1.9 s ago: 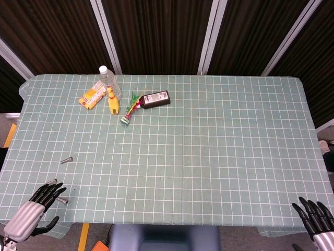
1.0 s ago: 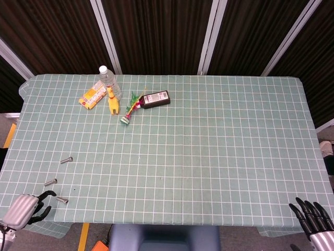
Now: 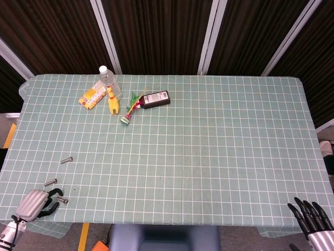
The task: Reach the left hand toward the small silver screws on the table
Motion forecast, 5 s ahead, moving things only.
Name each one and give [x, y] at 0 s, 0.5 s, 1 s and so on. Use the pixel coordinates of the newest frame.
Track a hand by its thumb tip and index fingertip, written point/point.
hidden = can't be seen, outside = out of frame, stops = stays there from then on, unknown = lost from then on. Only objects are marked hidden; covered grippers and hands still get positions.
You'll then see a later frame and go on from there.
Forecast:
left robot hand: [58, 203]/[62, 195] [57, 202]/[60, 197] [56, 199]/[57, 195] [59, 202]/[61, 197] [59, 202]/[66, 189] [42, 190]/[44, 179] [44, 189]/[44, 181] [45, 189]/[44, 181] [46, 187]/[46, 181] [45, 185]/[44, 180] [44, 183]/[43, 179]

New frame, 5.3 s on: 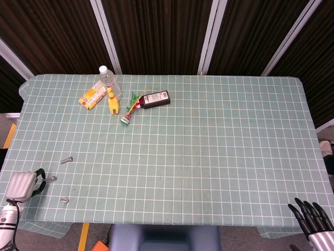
left robot hand: [44, 182]/[44, 178] [48, 181]/[48, 176] [48, 182]/[50, 175] [51, 182]/[54, 174] [59, 174]/[60, 164] [63, 164]/[62, 155] [61, 165]/[59, 157] [62, 166]/[61, 158] [63, 166]/[61, 159] [63, 165]/[62, 159] [63, 163]/[62, 158]

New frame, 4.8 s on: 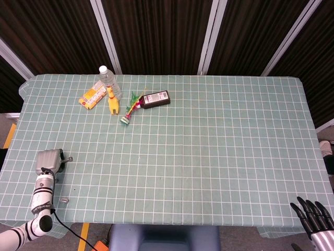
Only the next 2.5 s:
left robot hand: [63, 164]/[63, 159] [62, 161]/[61, 157] [63, 160]/[62, 155] [66, 161]/[66, 156] [68, 161]/[68, 150] [78, 168]/[79, 142]

